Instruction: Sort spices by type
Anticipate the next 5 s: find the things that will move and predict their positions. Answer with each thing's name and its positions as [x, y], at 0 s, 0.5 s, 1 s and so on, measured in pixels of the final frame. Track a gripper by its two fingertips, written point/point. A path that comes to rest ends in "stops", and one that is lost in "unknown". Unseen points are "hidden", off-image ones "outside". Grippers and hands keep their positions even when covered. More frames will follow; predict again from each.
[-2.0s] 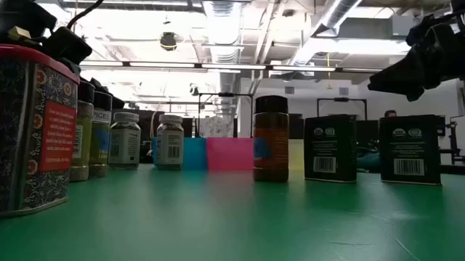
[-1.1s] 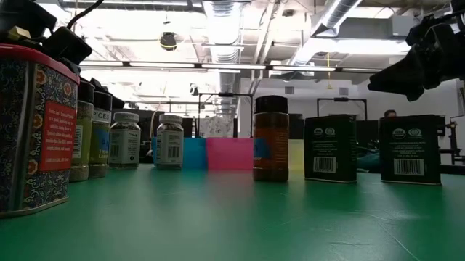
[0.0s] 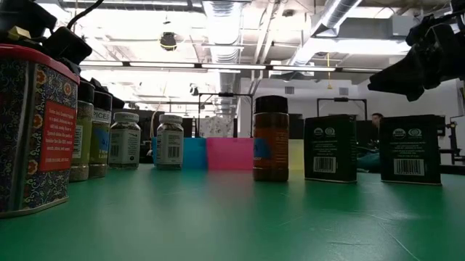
robot's left gripper: [118, 107]/[109, 103] [118, 107]/[109, 103] [118, 107]/[109, 103] [118, 108]/[109, 103] [118, 108]/[109, 103] [118, 107]/[109, 103] [118, 108]/[109, 103] [118, 108]/[109, 103] [118, 108]/[109, 103] [120, 105]/[112, 101] [135, 45]/[132, 29]
robot's right gripper: [369, 81]/[367, 88] [369, 81]/[367, 88] [369, 81]/[367, 88] [369, 81]/[367, 88] [369, 84]/[368, 91] [369, 84]/[368, 91] [368, 78]/[366, 86] [367, 74]/[365, 82] [367, 75]/[365, 82] [367, 75]/[365, 82] [367, 29]/[364, 46]

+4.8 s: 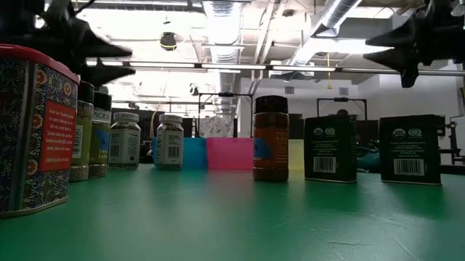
white-capped glass spice jar: [125, 141] [125, 141] [125, 141] [125, 141] [125, 141] [125, 141] [125, 141] [126, 140] [133, 122] [155, 100] [175, 105]
robot's left gripper: [135, 66]/[132, 52] [132, 28]/[127, 10] [135, 30]/[131, 12] [121, 35]/[125, 21] [131, 75]/[144, 62] [133, 100]/[147, 91] [121, 122]/[135, 118] [120, 137]/[128, 136] [115, 119]/[121, 117] [148, 82]/[155, 77] [177, 113]/[184, 111]
robot's right gripper: [365, 42]/[363, 55] [367, 29]/[363, 46] [363, 24]/[360, 40] [323, 19]/[327, 32] [296, 16]/[303, 37] [293, 14]/[300, 36] stops

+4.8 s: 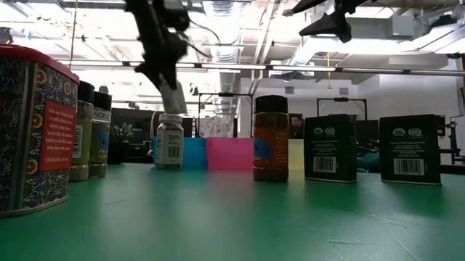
white-capped glass spice jar: [173, 96] [177, 116] [181, 135] [182, 144] stops
white-capped glass spice jar: [170, 142] [170, 142] [170, 142] [170, 142] [170, 142] [170, 142] [170, 142] [171, 141] [174, 130] [185, 105] [175, 121]
robot's left gripper: [168, 95]/[175, 92] [181, 127]/[188, 126] [179, 134]/[190, 133] [186, 84]/[190, 76] [179, 88]/[178, 76] [170, 114]/[170, 107] [166, 127]/[166, 123] [175, 127]/[178, 123] [172, 127]/[174, 124] [189, 92]/[193, 88] [177, 111]/[176, 110]
robot's right gripper: [293, 13]/[300, 35] [292, 11]/[299, 34] [290, 6]/[297, 30] [291, 8]/[297, 31] [291, 2]/[297, 27] outside/[297, 24] [288, 4]/[294, 29] [285, 8]/[292, 33] stops

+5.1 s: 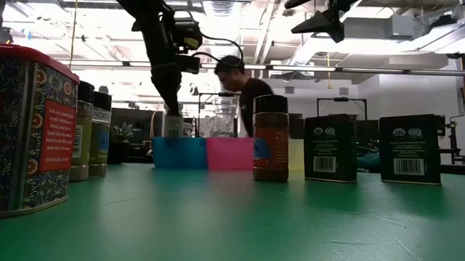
white-capped glass spice jar: [172, 126] [170, 138] [169, 143] stops
black-capped spice bottle with green and blue label: [97, 135] [97, 135] [97, 135] [97, 135] [97, 135] [97, 135] [95, 135] [93, 135] [93, 134] [114, 124] [175, 103]
robot's left gripper: [176, 114]/[176, 114] [174, 119]/[175, 119] [186, 79]/[185, 71] [127, 55]/[124, 31] [90, 79]/[106, 63] [82, 92]/[113, 76] [74, 112]/[108, 98] [69, 124]/[101, 113] [72, 129]/[93, 123] [92, 121]/[109, 114] [169, 102]/[182, 96]
robot's right gripper: [285, 8]/[292, 33] [285, 8]/[292, 33] [291, 17]/[298, 41] [295, 43]/[295, 64] [284, 28]/[285, 50] [290, 23]/[290, 45] [289, 23]/[289, 45] [288, 21]/[287, 43] [288, 21]/[287, 43] [288, 21]/[287, 43] [283, 23]/[285, 44]

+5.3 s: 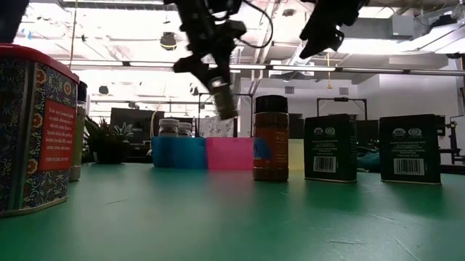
black-capped spice bottle with green and blue label: [222, 94] [230, 120] [227, 139] [234, 146] stops
robot's left gripper: [216, 93]/[228, 86] [224, 117]/[234, 112] [221, 132]/[229, 129] [223, 131]/[234, 127] [215, 81]/[221, 74] [196, 47]/[215, 33] [137, 46]/[151, 36] [80, 66]/[109, 45] [66, 92]/[100, 76] [42, 113]/[75, 107] [36, 127]/[53, 125]
robot's right gripper: [301, 41]/[301, 60] [290, 55]/[296, 69] [280, 54]/[288, 68] [281, 55]/[289, 69] [292, 53]/[300, 66] [304, 25]/[306, 42] [309, 14]/[310, 33] [305, 18]/[306, 36] stops

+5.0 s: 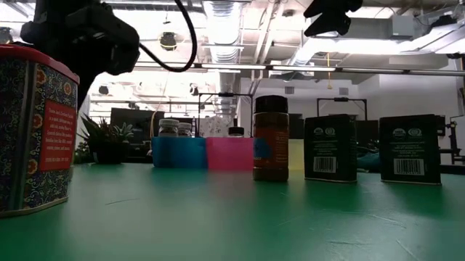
black-capped spice bottle with green barcode label: [62, 130] [109, 115] [189, 93] [219, 106] [230, 142] stops
robot's left gripper: [37, 127]/[54, 125] [95, 112]/[112, 107] [184, 86]/[196, 79] [217, 109]/[226, 104] [223, 135]/[234, 131] [231, 103]/[240, 101] [247, 67]/[253, 51] [278, 80]/[295, 56] [270, 101]/[287, 87] [260, 137]/[277, 128] [265, 148]/[274, 143]
robot's right gripper: [304, 17]/[305, 35] [302, 14]/[302, 32] [294, 26]/[296, 43] [291, 25]/[295, 43] [293, 27]/[298, 46] [303, 31]/[308, 49] [316, 24]/[320, 43] [323, 19]/[325, 37] [333, 17]/[334, 37] [336, 21]/[337, 39] [336, 20]/[337, 39]

